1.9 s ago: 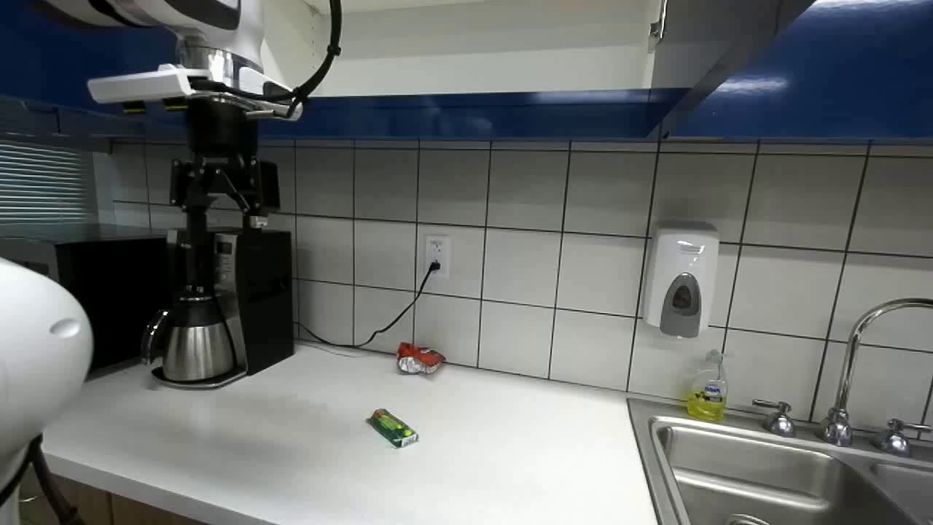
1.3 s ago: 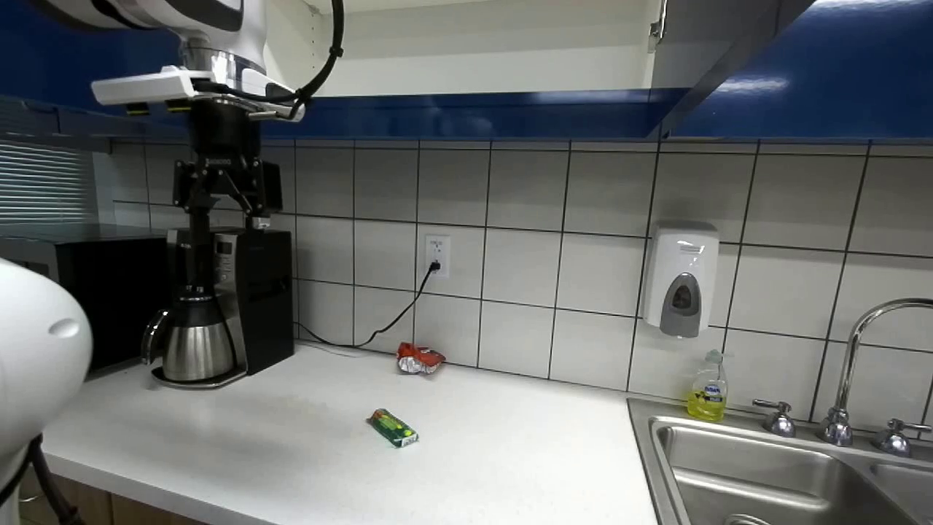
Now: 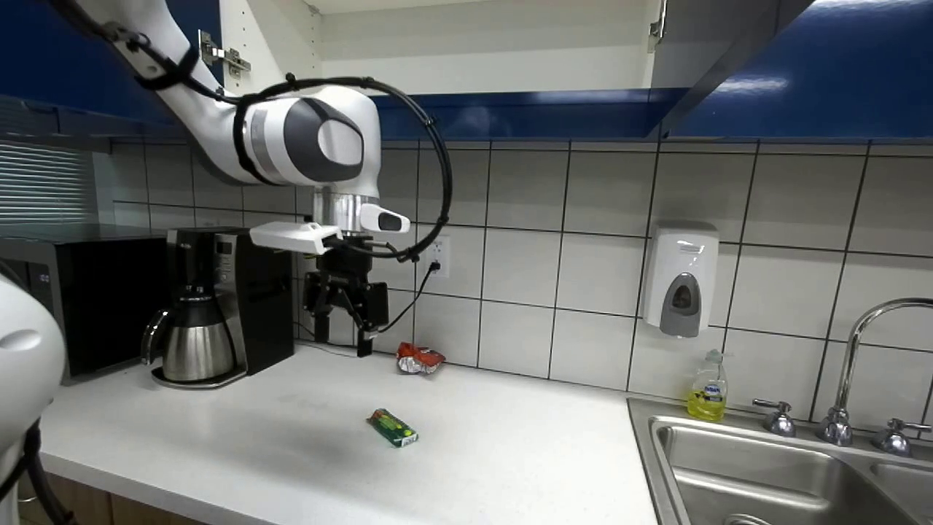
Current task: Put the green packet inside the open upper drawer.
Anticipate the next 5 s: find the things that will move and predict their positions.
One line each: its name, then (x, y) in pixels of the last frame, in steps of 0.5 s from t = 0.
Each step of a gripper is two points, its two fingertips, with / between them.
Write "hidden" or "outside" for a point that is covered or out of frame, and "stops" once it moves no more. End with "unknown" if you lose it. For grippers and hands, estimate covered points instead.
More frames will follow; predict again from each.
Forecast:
gripper: (365, 353)/(323, 342) (391, 388)/(351, 376) (409, 408)/(371, 396) (410, 415)/(373, 405) (409, 419)/(373, 409) (410, 419)/(373, 409) (411, 418)/(370, 412) (420, 417)/(375, 418) (425, 413)/(381, 421) (415, 410)/(373, 421) (410, 416)/(369, 428)

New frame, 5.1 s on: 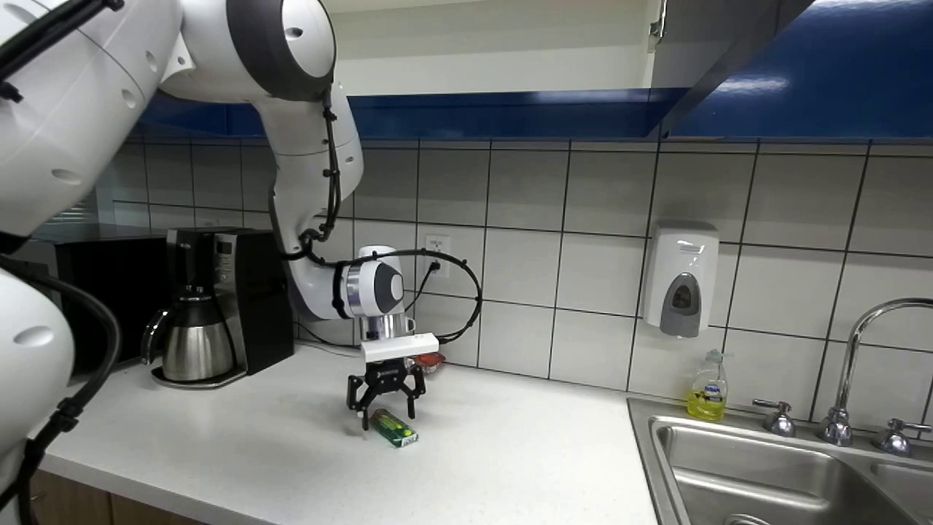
green packet: (392, 427) (392, 427) (391, 429) (391, 428) (391, 417) (391, 405) (390, 395) (381, 391) (363, 373) (345, 355) (328, 333)
gripper: (409, 417)/(368, 429) (409, 421)/(368, 433) (400, 430)/(377, 437) (399, 432)/(381, 438) (400, 431)/(382, 436) (403, 412)/(385, 418) (399, 398)/(381, 403) (391, 396)/(371, 401) (373, 391)/(352, 392) (352, 381)/(331, 380) (337, 341)/(316, 341)

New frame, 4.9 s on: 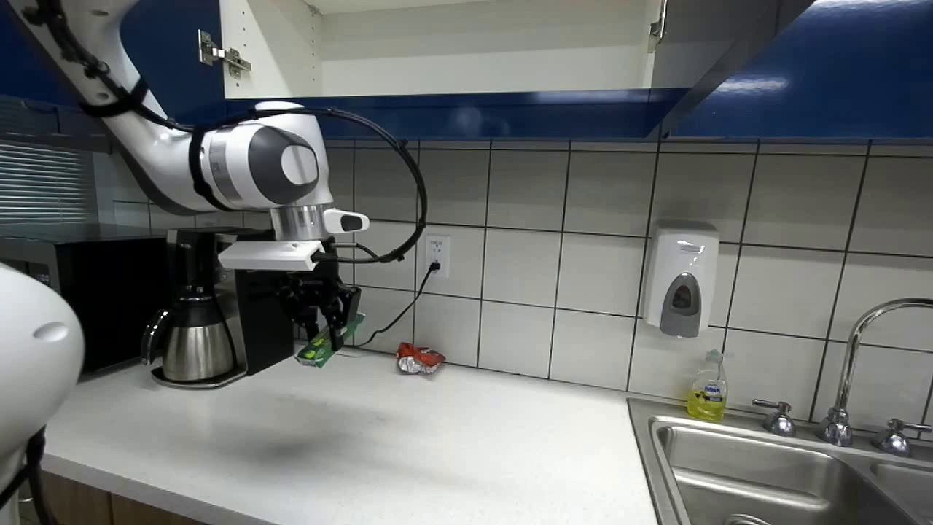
green packet: (329, 340) (319, 290) (313, 236) (305, 180) (302, 134) (307, 94) (322, 77) (344, 75) (360, 75) (372, 70) (384, 71)
gripper: (339, 348)/(318, 348) (328, 299)/(308, 298) (324, 245)/(304, 245) (312, 190)/(293, 190) (310, 143)/(292, 143) (317, 101)/(299, 102) (330, 85)/(313, 85) (352, 81)/(336, 81) (368, 85)/(353, 85) (378, 79)/(364, 78) (390, 81)/(376, 81)

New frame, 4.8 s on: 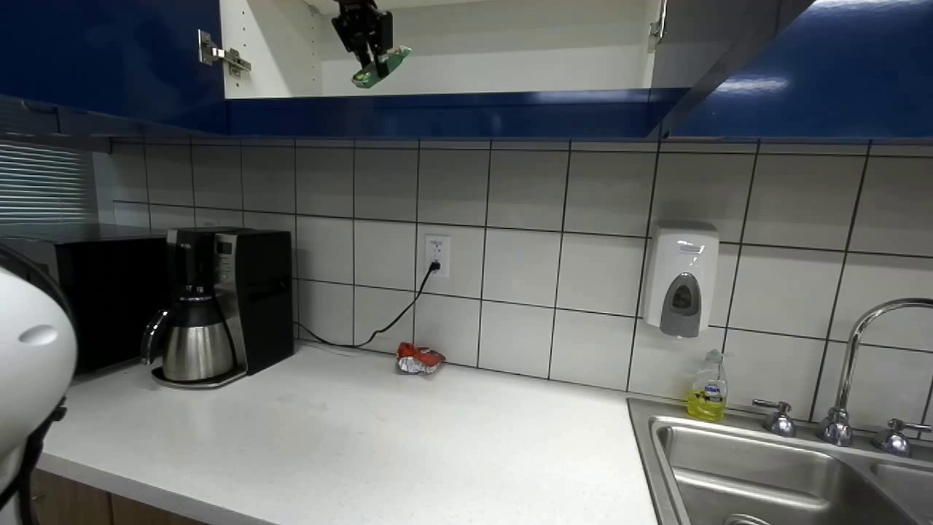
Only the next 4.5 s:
green packet: (380, 67) (387, 78) (382, 95) stops
gripper: (386, 76)/(372, 76) (394, 86)/(380, 87) (403, 79)/(374, 80) (403, 69)/(374, 70) (393, 62)/(362, 65) (379, 86)/(345, 88) (369, 148)/(334, 146) (366, 249)/(327, 242) (354, 346)/(308, 339) (354, 393)/(301, 390)

